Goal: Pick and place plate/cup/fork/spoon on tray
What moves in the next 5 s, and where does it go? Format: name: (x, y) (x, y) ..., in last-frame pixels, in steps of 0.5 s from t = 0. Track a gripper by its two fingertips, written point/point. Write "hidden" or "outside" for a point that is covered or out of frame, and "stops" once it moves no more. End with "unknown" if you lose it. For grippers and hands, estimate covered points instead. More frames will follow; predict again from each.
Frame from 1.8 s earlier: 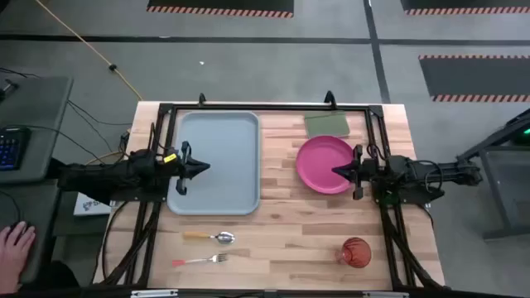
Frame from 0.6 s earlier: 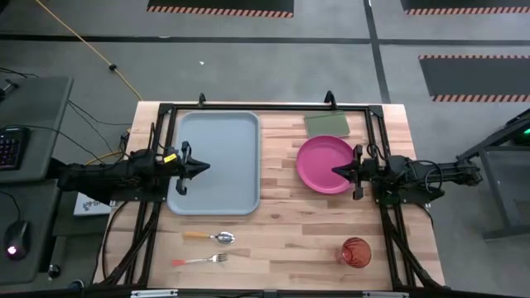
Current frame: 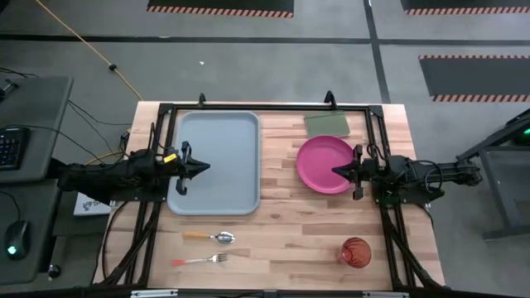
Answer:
spoon with orange handle: (210, 237) (210, 237) (210, 237) (210, 237) (210, 237) (210, 237) (210, 236) (210, 235) (219, 216) (234, 185) (243, 172)
robot's left gripper: (210, 167)/(210, 167) (210, 167)/(210, 167) (206, 162)/(206, 162) (214, 203)/(207, 214) (204, 227)/(198, 239) (207, 234)/(201, 246) (209, 230)/(207, 241) (209, 233)/(209, 235) (212, 222)/(212, 224) (232, 184)/(232, 187) (244, 173)/(243, 175)

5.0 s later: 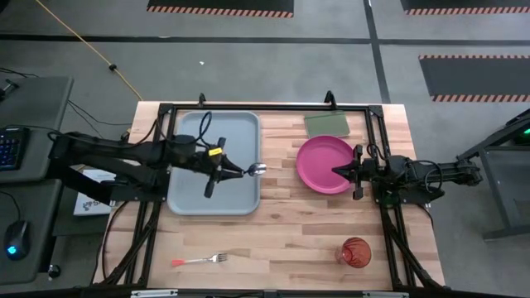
spoon with orange handle: (243, 172) (261, 165) (264, 142) (262, 142) (261, 143) (259, 144) (259, 145) (259, 146) (261, 144) (265, 140) (263, 127)
robot's left gripper: (244, 173)/(243, 175) (262, 170)/(261, 172) (265, 139)/(265, 141) (262, 145)/(261, 147) (263, 143)/(262, 145) (261, 149)/(260, 150) (259, 146)/(257, 147) (261, 147)/(260, 148) (261, 147)/(260, 148) (258, 117)/(256, 122) (247, 116)/(248, 125)
robot's right gripper: (331, 169)/(331, 169) (331, 169)/(331, 169) (331, 169)/(331, 169) (333, 167)/(333, 167) (328, 144)/(328, 144) (275, 137)/(276, 129) (272, 140)/(272, 128) (269, 144)/(268, 132) (269, 137)/(269, 136) (274, 130)/(274, 130) (269, 113)/(269, 113)

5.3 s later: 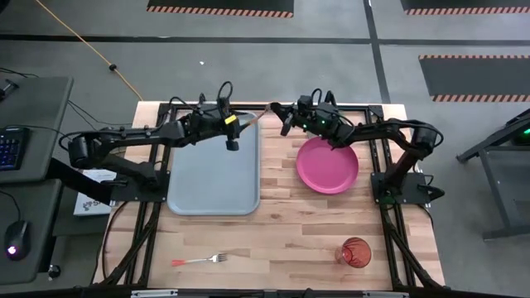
spoon with orange handle: (258, 117) (258, 115) (256, 114) (255, 114) (250, 113) (237, 122) (227, 132) (223, 132) stops
robot's left gripper: (247, 114)/(249, 124) (248, 115)/(251, 124) (247, 112)/(250, 120) (246, 112)/(247, 115) (238, 113)/(239, 114) (222, 124)/(223, 124) (216, 142)/(217, 142) (211, 141)/(212, 142) (209, 132)/(213, 137) (217, 121)/(220, 125) (211, 142)/(211, 142)
robot's right gripper: (272, 106)/(272, 106) (272, 104)/(272, 104) (271, 106)/(271, 106) (272, 105)/(272, 105) (274, 100)/(278, 96) (276, 103)/(281, 98) (276, 109)/(281, 103) stops

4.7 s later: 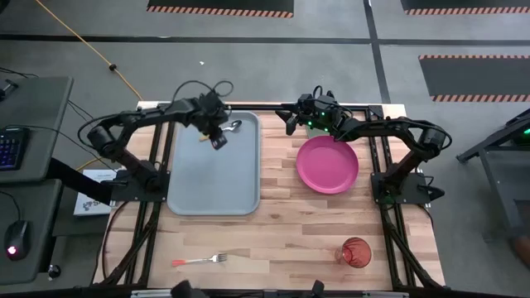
robot's left gripper: (220, 135)/(220, 136) (209, 138)/(209, 138) (208, 141)/(208, 141) (205, 137)/(205, 137) (203, 129)/(203, 129) (209, 132)/(209, 132) (206, 131)/(206, 131) (205, 128)/(205, 128) (227, 118)/(227, 118) (243, 141)/(243, 141) (244, 145)/(244, 145)
robot's right gripper: (276, 111)/(281, 105) (276, 112)/(281, 106) (276, 112)/(281, 106) (276, 112)/(281, 106) (276, 113)/(281, 107) (276, 114)/(281, 108) (276, 113)/(281, 107) (276, 113)/(281, 107) (293, 116)/(299, 109) (337, 138)/(347, 134) (347, 154)/(357, 151)

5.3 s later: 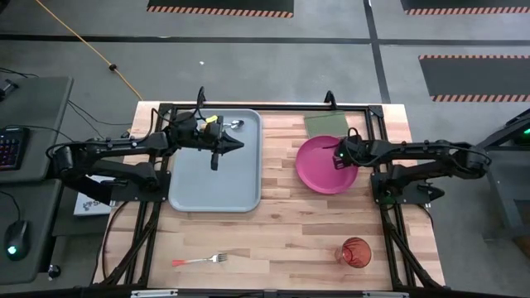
pink plate: (327, 165) (322, 161) (320, 160) (318, 160) (316, 160) (310, 159) (302, 154) (285, 158) (261, 160) (236, 160) (216, 161)
robot's right gripper: (345, 157)/(355, 155) (348, 155)/(349, 155) (346, 151)/(346, 151) (344, 149)/(344, 149) (343, 149)/(343, 149) (338, 147)/(338, 147) (329, 140)/(329, 140) (308, 141)/(308, 141) (272, 138)/(272, 138) (241, 138)/(241, 138) (235, 138)/(235, 138)

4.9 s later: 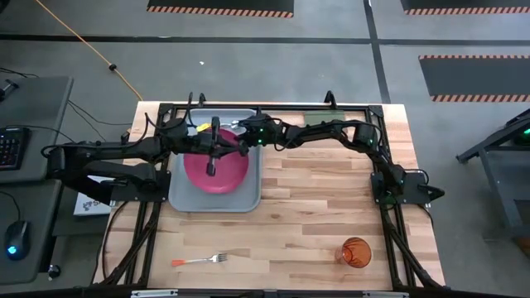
robot's left gripper: (241, 149)/(241, 149) (242, 146)/(242, 146) (242, 147)/(242, 147) (241, 148)/(241, 148) (243, 156)/(242, 159) (232, 192)/(229, 207) (206, 233)/(207, 247) (203, 252)/(204, 266) (202, 246)/(203, 257) (203, 245)/(203, 246) (210, 234)/(210, 234)
robot's right gripper: (235, 138)/(235, 138) (234, 139)/(236, 136) (240, 130)/(244, 124) (271, 142)/(275, 135) (295, 154)/(297, 146) (294, 161)/(296, 154) stops

